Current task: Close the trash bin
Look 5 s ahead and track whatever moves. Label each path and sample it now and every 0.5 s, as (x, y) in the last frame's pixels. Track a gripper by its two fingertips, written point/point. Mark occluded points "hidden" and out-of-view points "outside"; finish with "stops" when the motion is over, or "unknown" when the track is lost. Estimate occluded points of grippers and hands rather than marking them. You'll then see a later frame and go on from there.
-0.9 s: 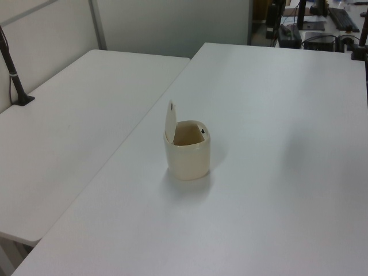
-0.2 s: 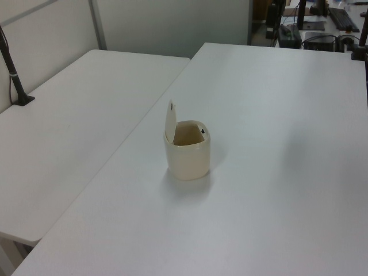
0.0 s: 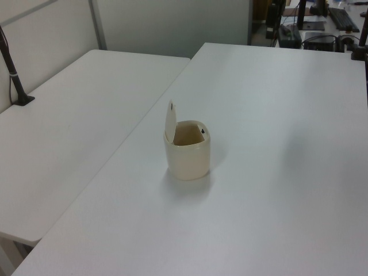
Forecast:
gripper: (276, 28)/(269, 39) (276, 28)/(269, 39) (276, 28)/(269, 39) (276, 28)/(269, 39) (273, 32)/(266, 40) (252, 38)/(235, 41) (209, 68)/(191, 65) (173, 82)/(173, 82) (169, 102)/(169, 102) (169, 104)/(169, 104) (170, 106)/(169, 106)

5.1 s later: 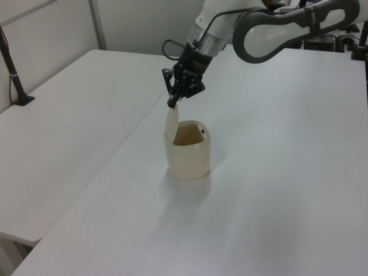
cream trash bin lid: (172, 122) (178, 124) (184, 129) (186, 133) stops
gripper: (170, 106)/(170, 106) (178, 111)/(177, 111) (189, 120)/(189, 120) (196, 128)/(196, 128) (198, 130)/(198, 130) (198, 123)/(198, 123) (229, 76)/(229, 76) (266, 47)/(265, 47) (277, 40)/(274, 41) (285, 25)/(278, 35) (284, 27)/(277, 37)

